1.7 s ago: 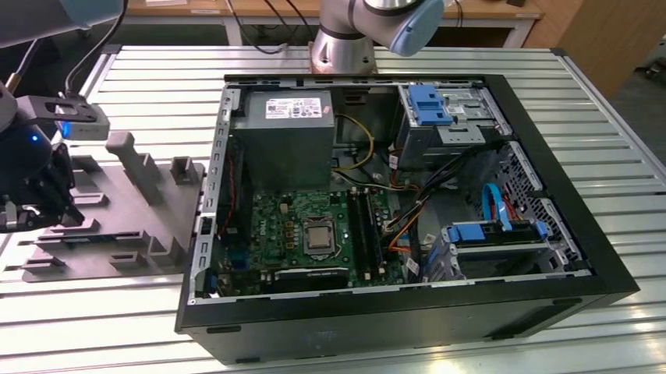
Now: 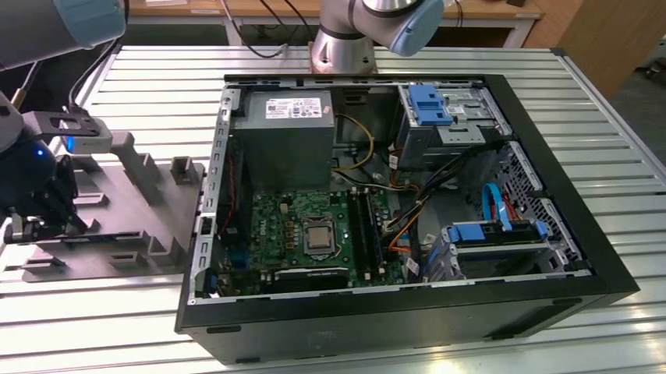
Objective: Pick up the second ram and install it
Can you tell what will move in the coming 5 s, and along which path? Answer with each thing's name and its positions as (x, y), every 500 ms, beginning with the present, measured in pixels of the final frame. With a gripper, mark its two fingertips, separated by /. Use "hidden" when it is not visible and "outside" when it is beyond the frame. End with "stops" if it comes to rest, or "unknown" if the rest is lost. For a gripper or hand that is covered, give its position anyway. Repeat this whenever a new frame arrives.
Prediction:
gripper: (84, 242)/(84, 242) (84, 242)/(84, 242) (85, 241)/(84, 245) (86, 236)/(82, 252) (87, 235)/(82, 252) (90, 238)/(85, 255) stops

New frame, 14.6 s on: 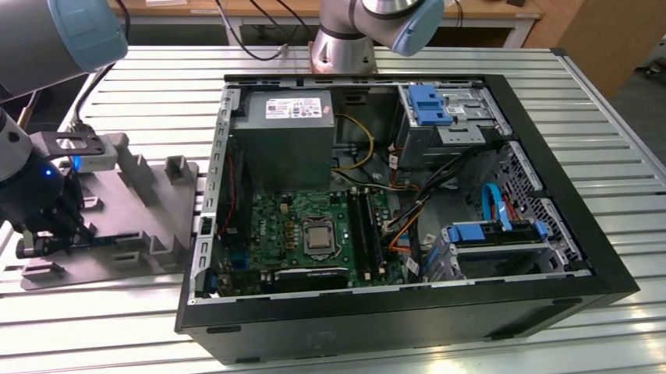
RAM stick: (90, 243) (90, 243) (90, 243) (90, 243) (89, 242) (88, 242) (88, 241) (87, 241) (87, 240) (84, 238) (79, 234)

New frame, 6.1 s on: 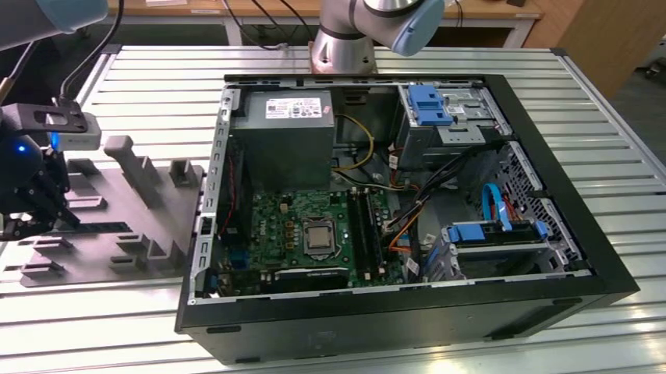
RAM stick: (74, 229) (70, 225) (66, 221) (63, 217) (59, 214) (53, 208) (47, 203) (41, 197) (33, 191) (27, 186) (19, 180)
gripper: (76, 237)/(76, 238) (76, 237)/(76, 237) (73, 234)/(73, 235) (67, 229)/(66, 230) (60, 223)/(59, 224) (52, 217)/(52, 218) (46, 211)/(45, 212) (40, 207)/(40, 208) (34, 202)/(34, 203) (28, 197)/(28, 198) (20, 190)/(20, 191)

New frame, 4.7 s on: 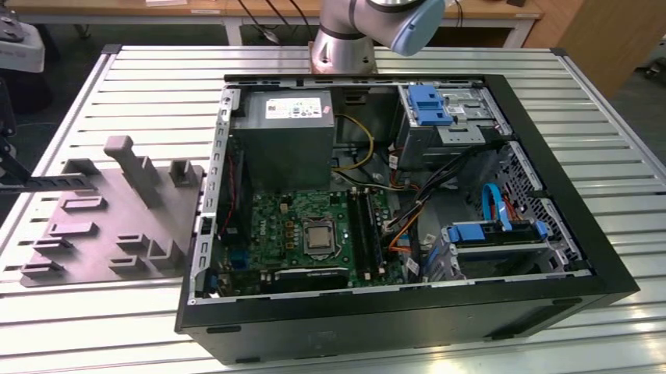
RAM stick: (25, 184) (16, 178) (10, 170) (4, 160) (3, 153) (3, 146) (2, 139) (2, 133) (2, 131) (2, 130) (13, 130)
gripper: (26, 195)/(26, 196) (18, 189)/(18, 190) (5, 177)/(5, 179) outside outside outside outside outside outside outside outside

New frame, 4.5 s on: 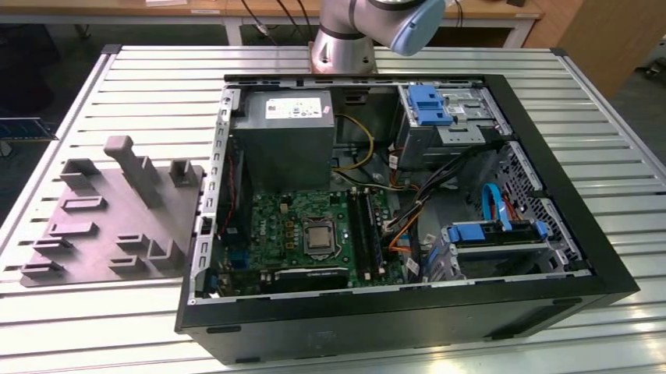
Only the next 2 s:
RAM stick: (2, 130) (13, 130) (25, 129) (36, 129) (45, 129)
gripper: outside outside (0, 141)/outside (26, 140)/(25, 141) (50, 139)/(50, 140)

